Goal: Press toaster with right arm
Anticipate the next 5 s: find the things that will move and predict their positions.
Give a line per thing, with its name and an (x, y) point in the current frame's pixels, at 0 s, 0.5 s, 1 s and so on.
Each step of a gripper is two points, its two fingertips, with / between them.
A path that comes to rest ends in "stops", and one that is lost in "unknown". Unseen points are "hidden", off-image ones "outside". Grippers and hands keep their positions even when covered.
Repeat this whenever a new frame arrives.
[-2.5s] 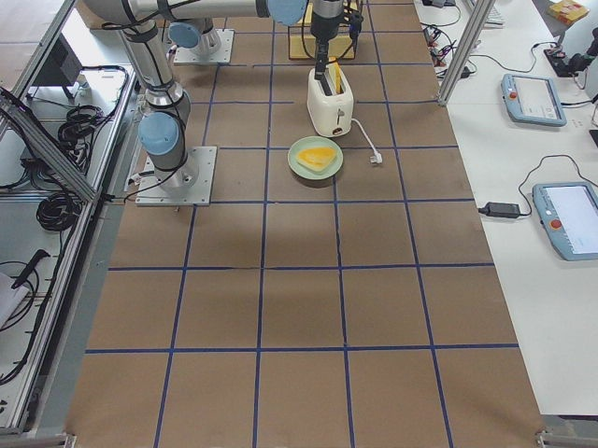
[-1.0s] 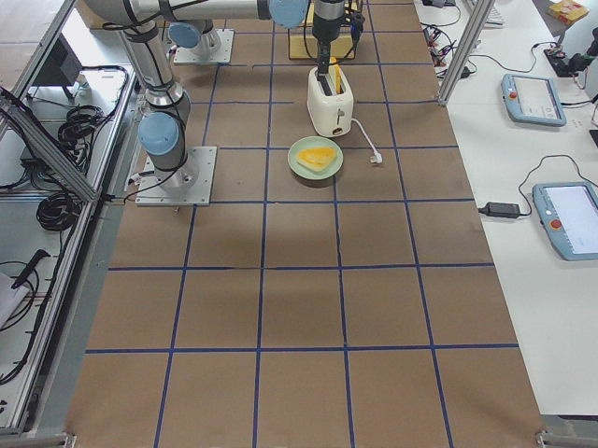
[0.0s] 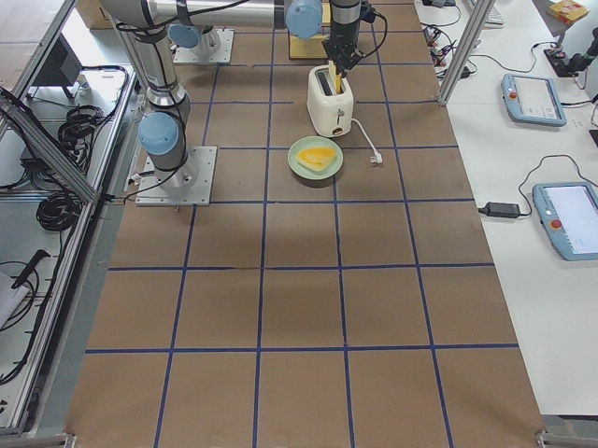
toaster lever: (341, 112) (341, 112) (341, 112) (341, 112) (341, 114) (341, 116) (341, 118) (340, 121) stops
black robot gripper: (341, 76)/(338, 74) (342, 86)/(342, 85) (344, 96)/(345, 96) (345, 106)/(349, 106) (343, 110)/(347, 110) (342, 114)/(345, 114) (340, 117)/(344, 117) (339, 120)/(343, 120) stops

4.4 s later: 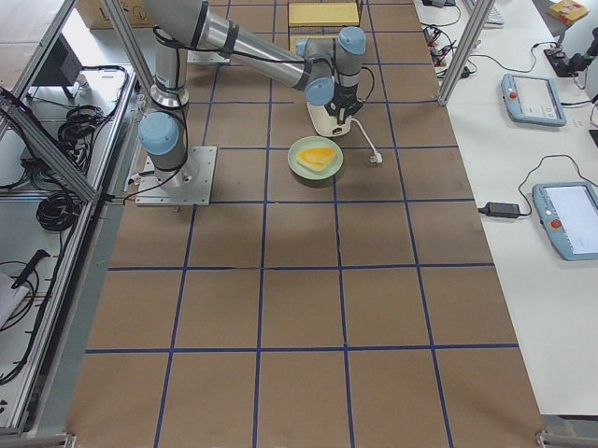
toaster lever: (340, 124) (340, 124) (340, 122) (341, 115) stops
black robot gripper: (339, 123)/(343, 123) (339, 123)/(343, 123) (339, 121)/(344, 121) (339, 113)/(348, 113) (334, 97)/(348, 97) (325, 77)/(342, 78) (317, 68)/(333, 74) (317, 59)/(328, 71) (319, 60)/(322, 71) stops

